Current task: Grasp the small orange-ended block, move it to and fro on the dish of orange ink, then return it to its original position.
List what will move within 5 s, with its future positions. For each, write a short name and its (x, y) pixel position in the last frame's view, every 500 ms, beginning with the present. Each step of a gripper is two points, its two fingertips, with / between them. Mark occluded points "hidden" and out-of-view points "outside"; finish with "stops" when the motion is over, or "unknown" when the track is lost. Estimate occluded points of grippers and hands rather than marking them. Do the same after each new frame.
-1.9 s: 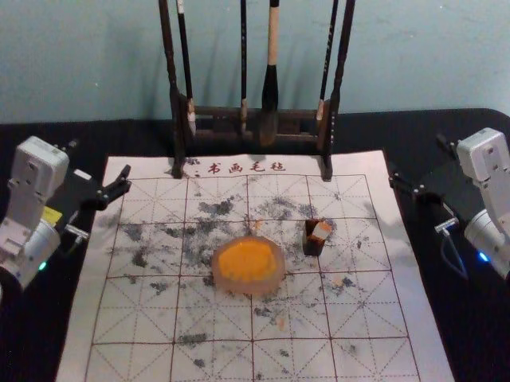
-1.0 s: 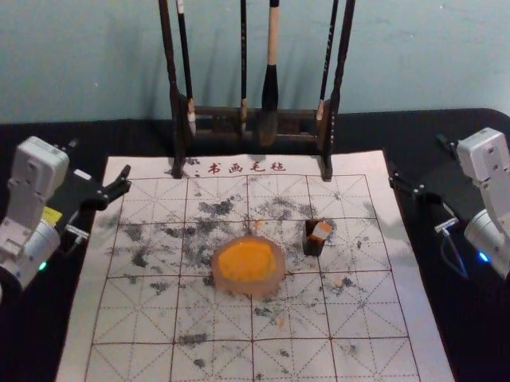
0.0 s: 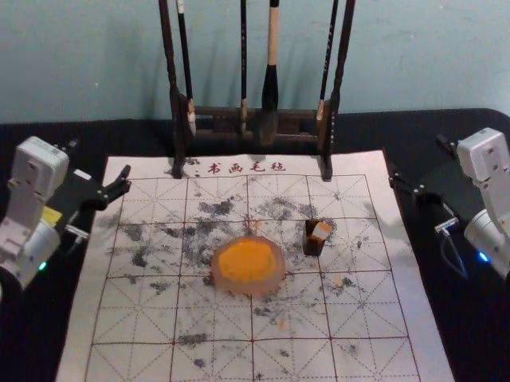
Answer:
small orange ink stick: (319, 235) (319, 235) (319, 235) (319, 235) (319, 235) (319, 235) (319, 235) (319, 234) (320, 233) (322, 232) (327, 227)
robot's right gripper: (392, 162)/(438, 137) (372, 212)/(408, 173) (347, 252)/(373, 205) (313, 250)/(338, 204) (304, 249)/(328, 204) (304, 244)/(328, 200) (304, 244)/(328, 200) (308, 235)/(322, 209) (316, 226)/(319, 219) (316, 223)/(320, 217) (322, 218)/(326, 212)

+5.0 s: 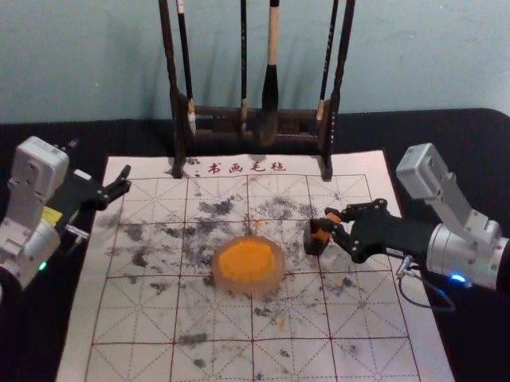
small orange ink stick: (327, 227) (304, 223) (282, 219) (262, 222) (250, 227) (250, 231) (252, 233) (256, 236) (262, 240) (256, 247) (250, 255)
robot's right gripper: (322, 218)/(326, 212) (318, 190)/(323, 184) (278, 198)/(282, 191) (255, 209)/(258, 202) (241, 216)/(245, 210) (242, 220)/(245, 214) (243, 223)/(246, 216) (248, 224)/(251, 217) (255, 229)/(258, 223) (254, 241)/(256, 234) (245, 248)/(248, 241)

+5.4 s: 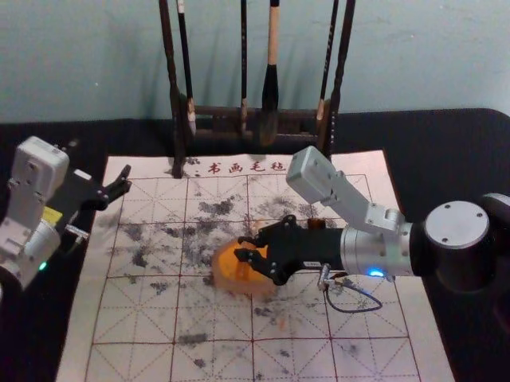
small orange ink stick: (245, 261) (241, 251) (239, 241) (249, 236) (259, 236) (264, 241) (262, 249) (254, 255) (245, 256) (245, 253) (250, 247)
robot's right gripper: (236, 249)/(238, 242) (227, 240)/(230, 233) (231, 230)/(235, 223) (242, 222)/(245, 216) (253, 223)/(256, 217) (257, 230)/(260, 224) (254, 239)/(257, 232) (246, 245)/(249, 237) (237, 247)/(240, 239) (229, 240)/(232, 233) (234, 230)/(238, 223)

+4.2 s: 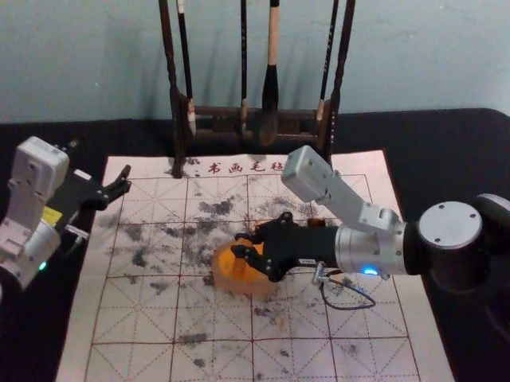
small orange ink stick: (241, 257) (247, 251) (253, 244) (258, 238) (259, 247) (256, 254) (246, 258) (239, 254) (240, 247) (247, 241) (253, 234)
robot's right gripper: (233, 245)/(236, 238) (229, 236)/(232, 229) (239, 228)/(242, 221) (251, 227)/(254, 220) (256, 236)/(258, 229) (249, 245)/(251, 238) (237, 249)/(240, 242) (231, 243)/(234, 236) (233, 234)/(236, 227) (241, 227)/(244, 220) (244, 226)/(247, 219)

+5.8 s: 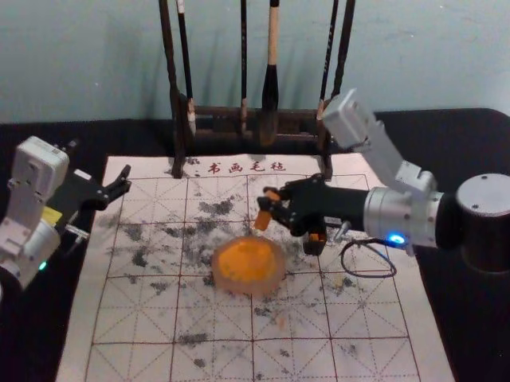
small orange ink stick: (266, 211) (312, 196) (333, 201) (331, 206) (329, 210) (327, 215) (327, 217) (325, 220) (323, 224) (320, 228) (319, 232)
robot's right gripper: (262, 196)/(266, 190) (309, 180)/(314, 176) (332, 186)/(337, 182) (331, 195)/(336, 191) (326, 198)/(332, 194) (324, 199)/(330, 196) (324, 200)/(330, 197) (322, 206)/(328, 203) (316, 214)/(322, 211) (316, 216)/(321, 212) (313, 217)/(323, 210)

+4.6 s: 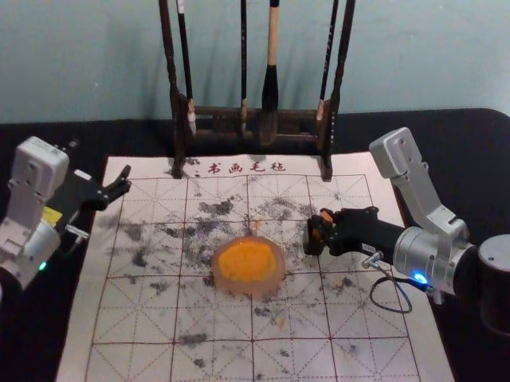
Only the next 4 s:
robot's right gripper: (316, 216)/(321, 212) (310, 218)/(324, 208) (302, 224)/(333, 203) (305, 195)/(346, 168) (354, 180)/(403, 158) (355, 190)/(403, 167) stops

